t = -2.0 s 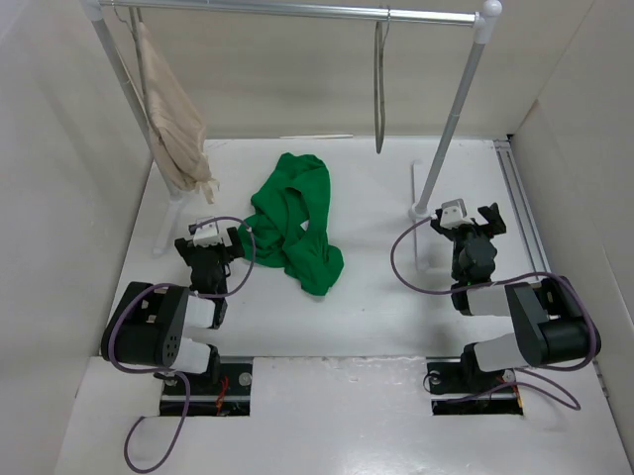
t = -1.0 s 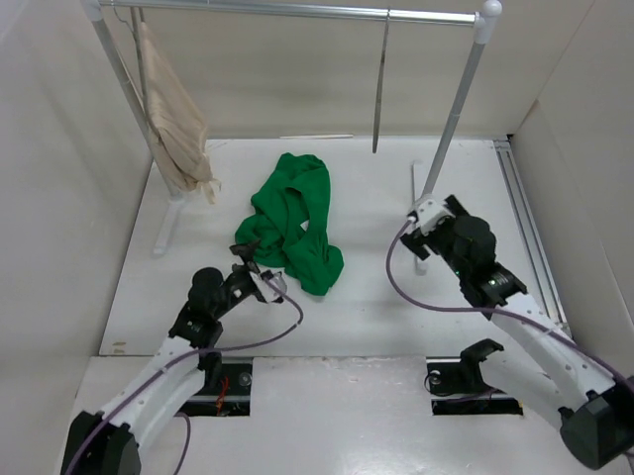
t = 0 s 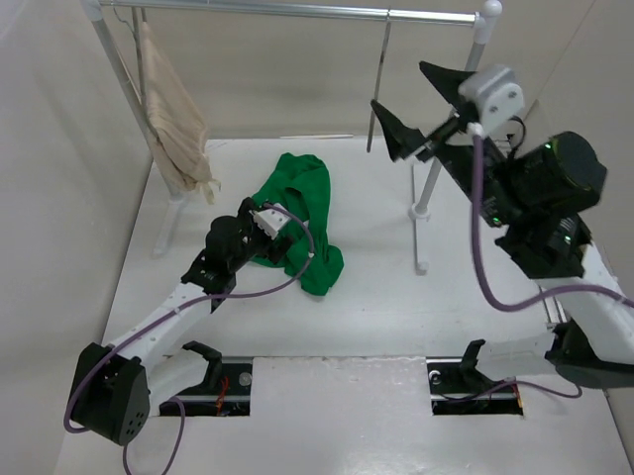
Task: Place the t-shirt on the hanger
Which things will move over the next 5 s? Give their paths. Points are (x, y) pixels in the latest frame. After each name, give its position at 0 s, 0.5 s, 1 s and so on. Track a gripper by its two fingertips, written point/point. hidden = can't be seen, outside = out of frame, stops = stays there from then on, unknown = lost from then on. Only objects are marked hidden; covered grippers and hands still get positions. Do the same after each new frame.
grey hanger: (378, 79) (379, 73) (379, 66) (382, 66) (378, 65) (359, 98) (364, 161) (391, 204) (384, 207) (362, 207) (360, 221)
robot's left gripper: (265, 212)/(290, 236) (265, 220)/(290, 244) (264, 221)/(290, 245) (264, 221)/(290, 245) (264, 221)/(290, 245) (272, 222)/(289, 235) (281, 187)/(298, 195) (284, 193)/(298, 202) (291, 192)/(292, 193) (297, 179)/(298, 180) (304, 189)/(305, 190)
robot's right gripper: (374, 95)/(420, 61) (342, 100)/(382, 78) (416, 64)/(456, 48) (410, 75)/(431, 59) (402, 70)/(402, 70) (375, 71)/(375, 71) (389, 186)/(389, 186) (400, 200)/(400, 200) (393, 205)/(393, 205) (373, 217)/(373, 217) (373, 225)/(373, 225)

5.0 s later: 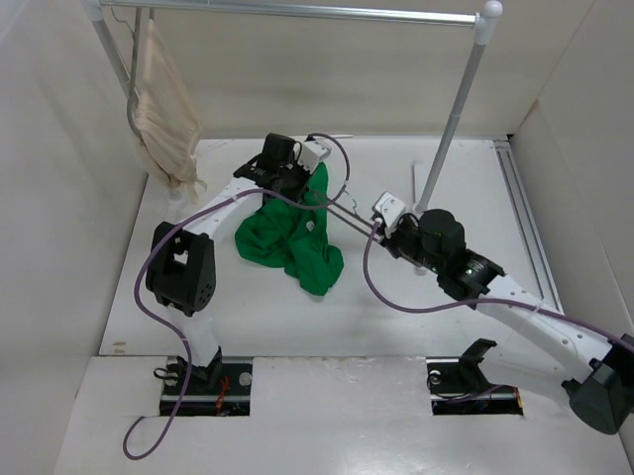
green t-shirt: (295, 229) (295, 229) (295, 229) (293, 227) (295, 220) (301, 217) (302, 220) stops
grey hanger: (360, 222) (361, 226) (357, 232) (342, 225) (347, 209) (372, 196) (372, 209) (367, 216) (364, 207) (358, 205) (357, 208)
robot's left gripper: (304, 189)/(305, 190) (295, 189)/(296, 190) (292, 187)/(293, 188) (293, 187)/(295, 188) (304, 177)/(305, 178) (318, 163)/(319, 164) (330, 178)/(331, 179) (332, 180)/(333, 181) (334, 179)/(335, 180) (346, 182)/(347, 184) (342, 183)/(352, 203)
robot's right gripper: (373, 225)/(373, 225) (369, 227)/(369, 227) (361, 232)/(361, 232) (352, 227)/(352, 227) (354, 213)/(354, 213) (393, 204)/(393, 204) (383, 228)/(383, 228) (377, 228)/(377, 228) (378, 212)/(378, 212) (370, 198)/(370, 198) (360, 205)/(360, 205)

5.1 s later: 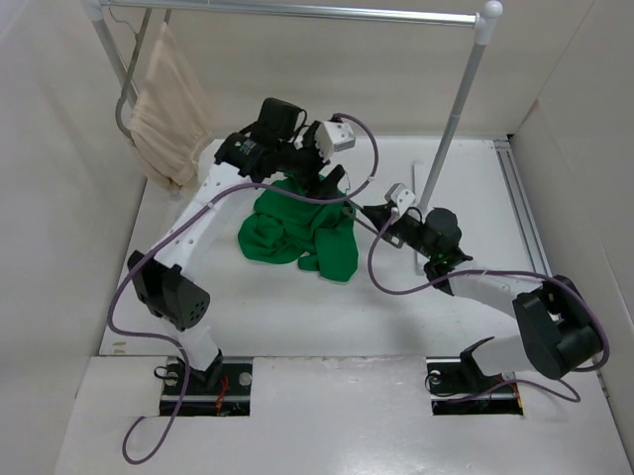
green t-shirt: (303, 226) (303, 227) (303, 229) (302, 231) (300, 235) (312, 238) (335, 244) (346, 252) (346, 250) stops
grey hanger: (357, 210) (354, 215) (344, 205) (333, 192) (329, 195) (333, 203) (342, 228) (346, 253) (342, 242) (336, 231) (332, 224)
robot's left gripper: (328, 166)/(339, 194) (312, 161)/(312, 198) (316, 201)/(315, 204) (294, 208)/(296, 210) (304, 223)/(305, 225) (302, 219)/(304, 221) (300, 241)/(301, 245) (300, 257)/(299, 260) (298, 242)/(298, 246) (292, 232)/(293, 235) (285, 242)/(285, 245)
robot's right gripper: (362, 207)/(362, 207) (360, 211)/(360, 211) (363, 214)/(364, 211) (369, 211)/(395, 179) (328, 278)/(337, 248) (370, 245)/(370, 245) (445, 229)/(445, 229) (451, 227)/(451, 227) (442, 227)/(442, 227) (433, 221)/(433, 221) (414, 214)/(414, 214)

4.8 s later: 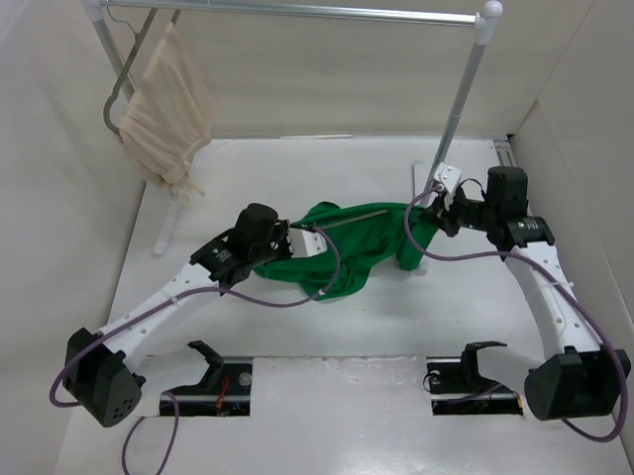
grey hanger: (332, 224) (333, 226) (333, 235) (334, 251) (333, 258) (333, 259) (338, 255) (344, 254) (352, 255) stops
robot's left gripper: (283, 235)/(284, 238) (287, 234)/(288, 238) (290, 244)/(290, 248) (292, 261)/(292, 264) (287, 265)/(287, 268) (287, 264)/(287, 267) (283, 267)/(283, 270) (306, 259)/(306, 262) (318, 263)/(319, 266) (319, 263)/(319, 266) (317, 257)/(318, 260)
robot's right gripper: (420, 214)/(420, 214) (412, 214)/(412, 214) (426, 231)/(441, 212) (392, 241)/(404, 224) (382, 255)/(394, 241) (378, 264)/(379, 263) (390, 246)/(390, 246) (377, 247)/(378, 246) (368, 247)/(369, 229) (358, 261)/(358, 249) (359, 254)/(359, 254)

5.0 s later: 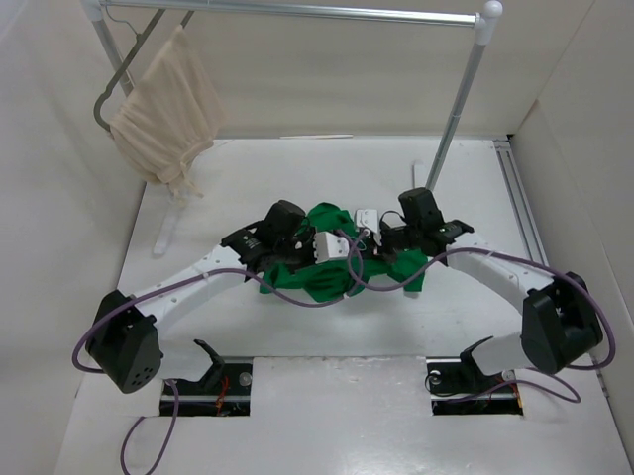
green t-shirt: (340, 256) (364, 256) (378, 255) (378, 255) (380, 250) (389, 248) (407, 180) (407, 117) (404, 99) (397, 95) (405, 95)
grey hanger: (352, 251) (391, 237) (404, 236) (405, 236) (412, 223) (421, 222) (441, 129) (439, 69) (431, 55) (427, 47) (433, 47)
robot's left gripper: (318, 257)/(318, 260) (304, 233)/(307, 246) (302, 230)/(312, 254) (317, 246)/(318, 248) (273, 226)/(274, 228) (263, 208)/(279, 226) (273, 185)/(300, 218) (275, 193)/(301, 226) (273, 198)/(299, 230) stops
robot's right gripper: (360, 254)/(360, 254) (401, 240)/(401, 240) (410, 238)/(410, 238) (411, 239)/(411, 239) (428, 226)/(428, 226) (432, 228)/(432, 228) (454, 134)/(454, 134) (451, 75)/(451, 75) (443, 60)/(443, 60) (435, 50)/(435, 50) (446, 46)/(446, 46)

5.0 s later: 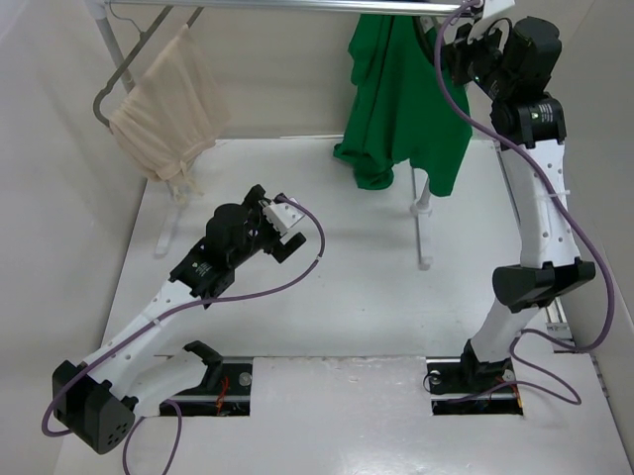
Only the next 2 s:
green t-shirt: (405, 95) (419, 111) (432, 119) stops
grey hanger: (433, 47) (444, 56) (449, 60) stops
robot's left gripper: (271, 201)/(298, 233) (271, 200)/(298, 232) (274, 204)/(300, 236) (270, 250)/(294, 278) (271, 252)/(297, 278)
robot's right gripper: (446, 46)/(446, 46) (432, 75)/(464, 60) (473, 113)/(531, 85) (398, 266)/(422, 241) (396, 285)/(420, 264)

